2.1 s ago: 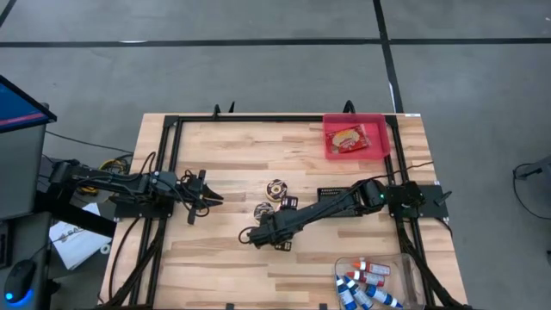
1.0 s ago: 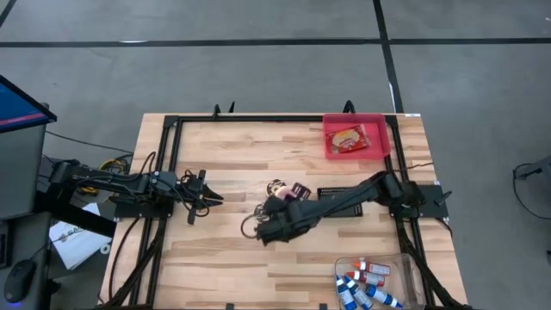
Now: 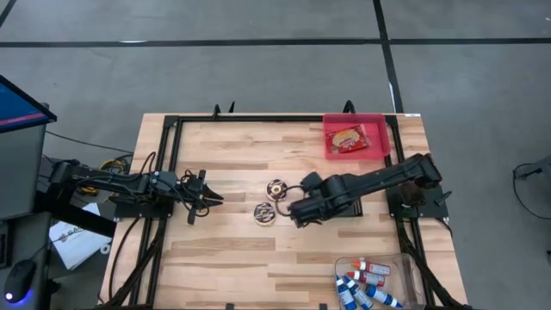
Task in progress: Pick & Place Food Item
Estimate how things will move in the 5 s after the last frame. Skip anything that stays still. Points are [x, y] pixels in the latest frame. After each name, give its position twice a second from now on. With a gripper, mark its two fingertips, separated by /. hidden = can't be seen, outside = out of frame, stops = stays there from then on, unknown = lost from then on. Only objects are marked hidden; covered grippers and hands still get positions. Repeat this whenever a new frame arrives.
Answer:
robot's right gripper: [313, 201]/[318, 197] [320, 197]/[325, 197] [322, 197]/[327, 196] [323, 199]/[328, 198] [323, 200]/[327, 199] [323, 201]/[327, 200] [319, 204]/[327, 202] [319, 202]/[329, 200] [304, 198]/[313, 194] [288, 184]/[298, 177] [279, 186]/[289, 179]

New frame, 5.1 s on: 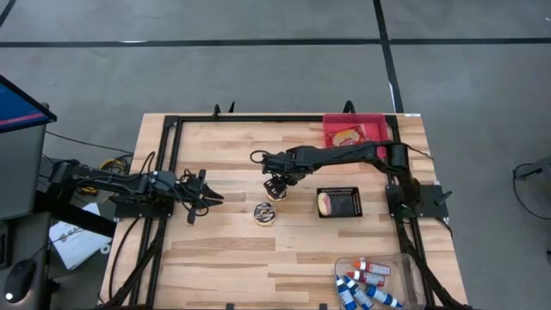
chocolate donut with sprinkles: [276, 190] [276, 190] [276, 190] [276, 190] [276, 190] [276, 191] [275, 191] [275, 185] [276, 179] [304, 171] [331, 178]
robot's right gripper: [278, 186]/[288, 180] [276, 187]/[286, 181] [277, 187]/[287, 181] [276, 187]/[286, 181] [276, 187]/[286, 181] [277, 190]/[287, 183] [274, 191]/[284, 185] [276, 190]/[282, 187] [275, 182]/[280, 179] [302, 171]/[309, 168] [334, 177]/[339, 178]

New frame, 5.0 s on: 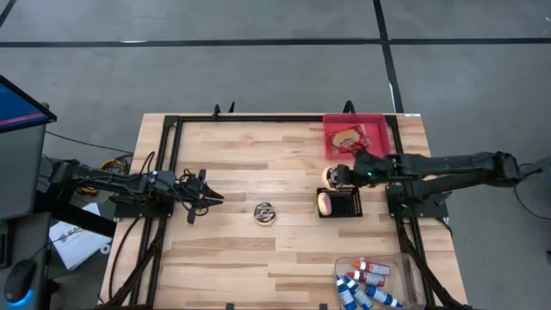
chocolate donut with sprinkles: [331, 178] [331, 195] [333, 199] stops
robot's right gripper: [334, 177]/[339, 178] [335, 194]/[341, 195] [336, 202]/[342, 203] [338, 201]/[346, 201] [338, 198]/[346, 199] [315, 193]/[322, 191] [284, 204]/[293, 197] [265, 211]/[275, 204] [264, 212]/[275, 206] stops

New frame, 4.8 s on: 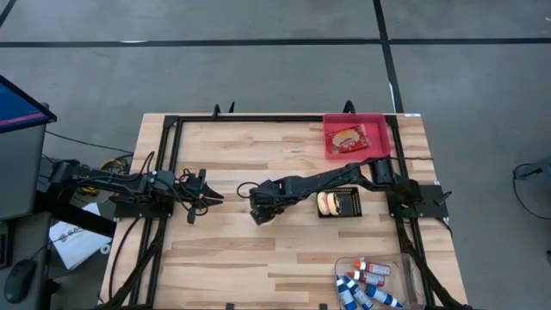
chocolate donut with white stripes: [264, 214] [271, 202] [278, 190] [285, 178] [308, 186] [331, 193] [342, 199] [343, 201] stops
robot's right gripper: [265, 214]/[275, 207] [263, 213]/[273, 207] [263, 213]/[269, 209] [289, 175]/[297, 171] [338, 178]/[346, 178] [344, 191]/[350, 193] [346, 202]/[353, 203] [348, 203]/[355, 205] [348, 200]/[355, 202] [332, 187]/[333, 185] [356, 204]/[353, 196]

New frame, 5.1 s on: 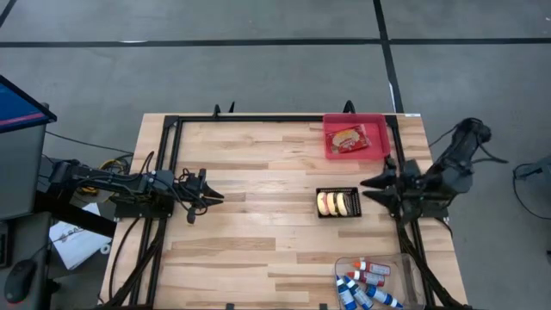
robot's left gripper: [224, 198]/[223, 202] [224, 198]/[223, 202] [224, 198]/[223, 202] [224, 198]/[223, 201] [224, 198]/[223, 201] [224, 198]/[223, 201] [223, 194]/[223, 198] [220, 187]/[220, 191] stops
robot's right gripper: [361, 195]/[359, 186] [359, 200]/[356, 190] [361, 201]/[357, 193] [350, 202]/[347, 195] [346, 191]/[345, 185] stops

